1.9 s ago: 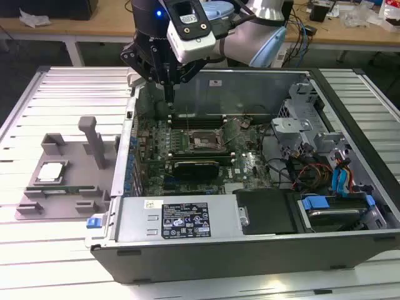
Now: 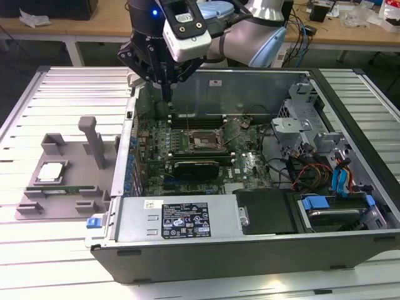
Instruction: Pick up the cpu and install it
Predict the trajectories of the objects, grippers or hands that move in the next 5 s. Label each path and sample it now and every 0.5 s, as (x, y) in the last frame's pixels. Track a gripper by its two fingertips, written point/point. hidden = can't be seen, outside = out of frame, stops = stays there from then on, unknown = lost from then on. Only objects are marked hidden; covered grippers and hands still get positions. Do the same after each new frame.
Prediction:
gripper: (169, 102)/(169, 102) (167, 102)/(167, 102) (165, 102)/(165, 102) (164, 101)/(164, 101) (162, 101)/(162, 101) (157, 100)/(157, 100) (151, 99)/(151, 99) (146, 98)/(145, 98) (142, 97)/(142, 97) (131, 96)/(131, 96) (121, 94)/(120, 94)

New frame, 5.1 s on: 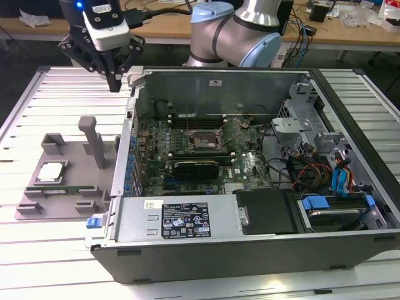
gripper: (118, 93)/(118, 93) (109, 92)/(109, 92) (103, 91)/(103, 91) (94, 90)/(94, 90) (76, 88)/(76, 88) (62, 88)/(62, 88) (57, 92)/(57, 92) (54, 99)/(54, 99) (53, 109)/(53, 109) stops

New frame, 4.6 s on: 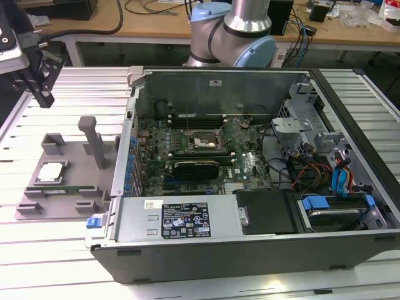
gripper: (53, 109)/(53, 109) (53, 109)/(53, 109) (53, 109)/(52, 109) (48, 117)/(47, 117) (46, 122)/(46, 122) (47, 127)/(46, 127) (46, 132)/(46, 132) (46, 140)/(46, 140) (45, 148)/(44, 148) (45, 155)/(44, 155) (45, 160)/(45, 160)

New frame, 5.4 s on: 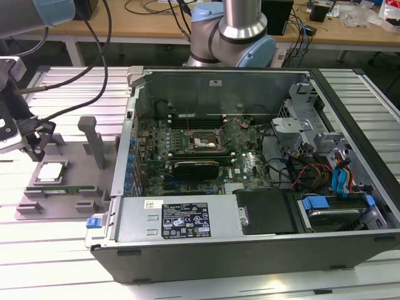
gripper: (45, 160)/(45, 160) (45, 160)/(45, 160) (45, 160)/(45, 160) (48, 160)/(42, 161) (52, 160)/(38, 161) (58, 161)/(38, 161) (61, 164)/(41, 165) (61, 164)/(41, 165) (61, 165)/(42, 166) (64, 165)/(38, 166) (64, 166)/(39, 167)

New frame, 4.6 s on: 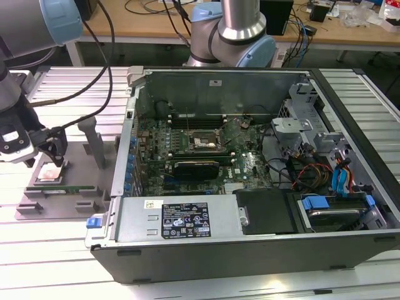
gripper: (64, 166)/(39, 166) (64, 166)/(39, 167) (64, 166)/(39, 167) (66, 169)/(41, 169) (67, 171)/(42, 172) stops

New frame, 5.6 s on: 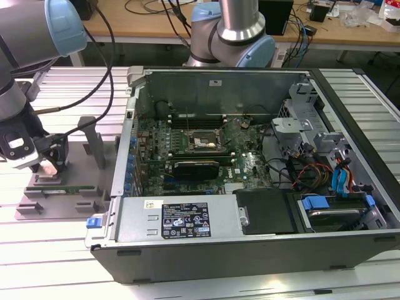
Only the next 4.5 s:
silver square CPU: (47, 167) (44, 164) (41, 160) (37, 154) (33, 149) (29, 144) (26, 140) (23, 135) (20, 130) (17, 127)
gripper: (64, 170)/(44, 171) (63, 168)/(42, 169) (59, 162)/(37, 162) (54, 153)/(31, 154) (51, 149)/(28, 149) (49, 146)/(26, 146) (46, 141)/(22, 142) (44, 137)/(20, 138) (42, 133)/(17, 134) (40, 130)/(14, 130)

